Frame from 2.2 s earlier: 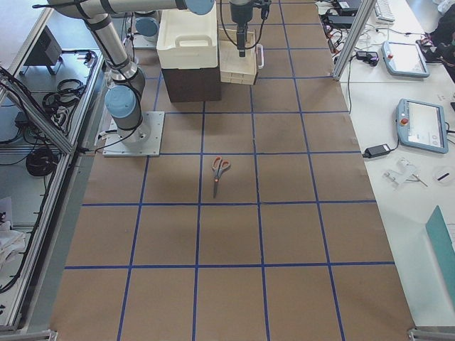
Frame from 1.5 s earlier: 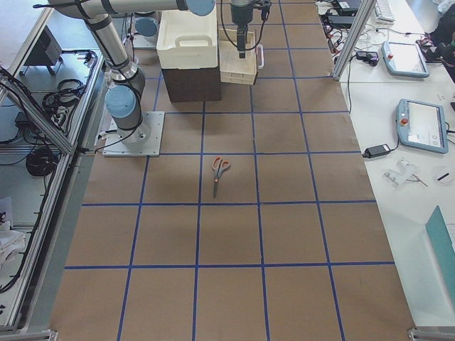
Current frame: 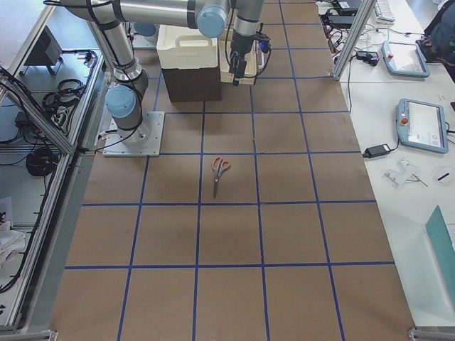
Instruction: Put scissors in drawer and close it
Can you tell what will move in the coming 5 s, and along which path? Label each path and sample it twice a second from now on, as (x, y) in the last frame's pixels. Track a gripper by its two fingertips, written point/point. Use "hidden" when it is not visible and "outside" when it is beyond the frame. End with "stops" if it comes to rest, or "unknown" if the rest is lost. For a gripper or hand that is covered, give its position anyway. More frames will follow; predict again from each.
robot's right gripper: (231, 73)/(234, 85) (228, 97)/(237, 113) (220, 126)/(235, 142) (206, 155)/(224, 168) (202, 165)/(220, 174) (206, 172)/(225, 179) (207, 174)/(225, 180) (209, 174)/(226, 178) stops

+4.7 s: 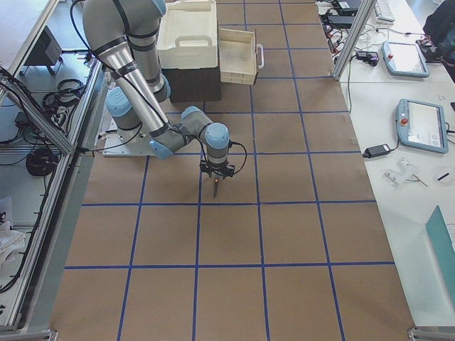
orange-handled scissors: (219, 173) (218, 174) (218, 174) (218, 174) (219, 174) (227, 164) (238, 146) (243, 118) (245, 86) (246, 54) (245, 39)
robot's right gripper: (211, 176)/(224, 178) (211, 175)/(224, 178) (212, 175)/(223, 177) (213, 176)/(222, 177) (215, 176)/(222, 178) (221, 176)/(228, 177) (234, 153)/(242, 153) (247, 112)/(255, 113) (249, 72)/(256, 72) (242, 51)/(249, 52) (243, 41)/(249, 41)

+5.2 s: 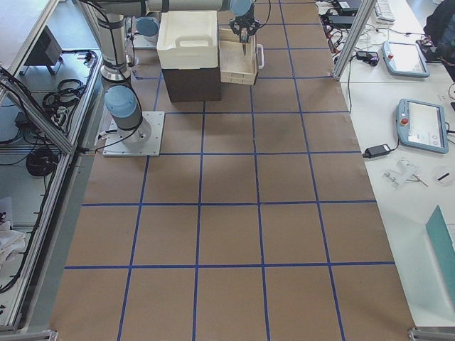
orange-handled scissors: (244, 38) (242, 42) (240, 46) (238, 51) (238, 55) stops
robot's right gripper: (241, 42)/(247, 42) (241, 47)/(247, 47) (236, 52)/(242, 53) (234, 53)/(240, 53) (230, 50)/(245, 51) (231, 46)/(248, 46) (240, 39)/(259, 39) (239, 38)/(258, 41) (238, 32)/(249, 42) (241, 29)/(245, 42) (242, 29)/(243, 42)

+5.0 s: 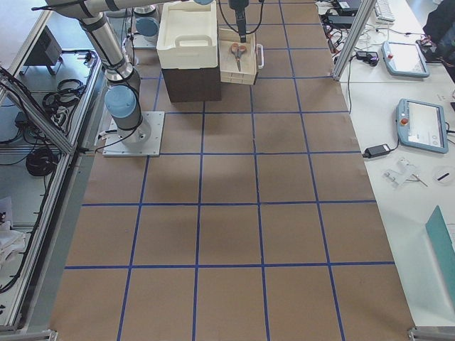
robot's left gripper: outside outside (269, 8)/(270, 16) (269, 28)/(271, 38) (271, 37)/(272, 47) (272, 44)/(274, 55) (270, 48)/(271, 59) (268, 48)/(269, 59) (265, 46)/(266, 57) (263, 46)/(264, 57) (261, 45)/(262, 56)

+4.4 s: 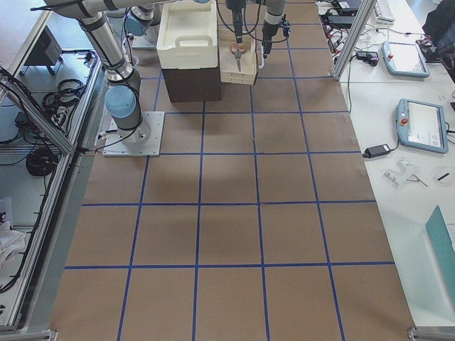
orange-handled scissors: (238, 55) (237, 54) (236, 54) (235, 54) (235, 54) (235, 54) (234, 54) (232, 54) (230, 53) (227, 53) (224, 52)
wooden drawer with white handle: (239, 56) (238, 56) (236, 55) (236, 55) (236, 55) (236, 55) (235, 55) (233, 55) (231, 55) (227, 54) (224, 54)
robot's left gripper: (263, 46)/(264, 57) (261, 45)/(262, 56) (260, 42)/(261, 53) (261, 38)/(263, 49) (263, 40)/(265, 51) (261, 44)/(262, 55) (258, 45)/(259, 56) (257, 43)/(257, 54) (254, 41)/(254, 52) (251, 40)/(252, 51) (247, 39)/(248, 50)

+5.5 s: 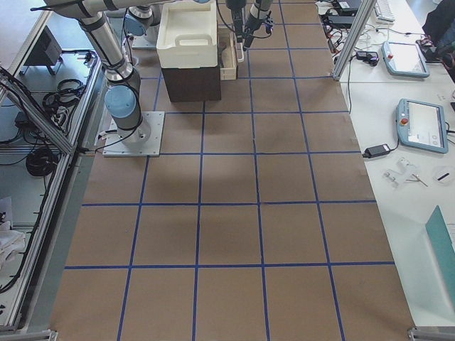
wooden drawer with white handle: (220, 54) (215, 54) (210, 54) (206, 54) stops
robot's left gripper: (243, 38)/(243, 49) (238, 38)/(238, 50) (235, 39)/(234, 50) (231, 38)/(230, 50) (228, 37)/(228, 49) (228, 37)/(227, 49) (236, 32)/(236, 43) (248, 10)/(248, 21) outside outside outside

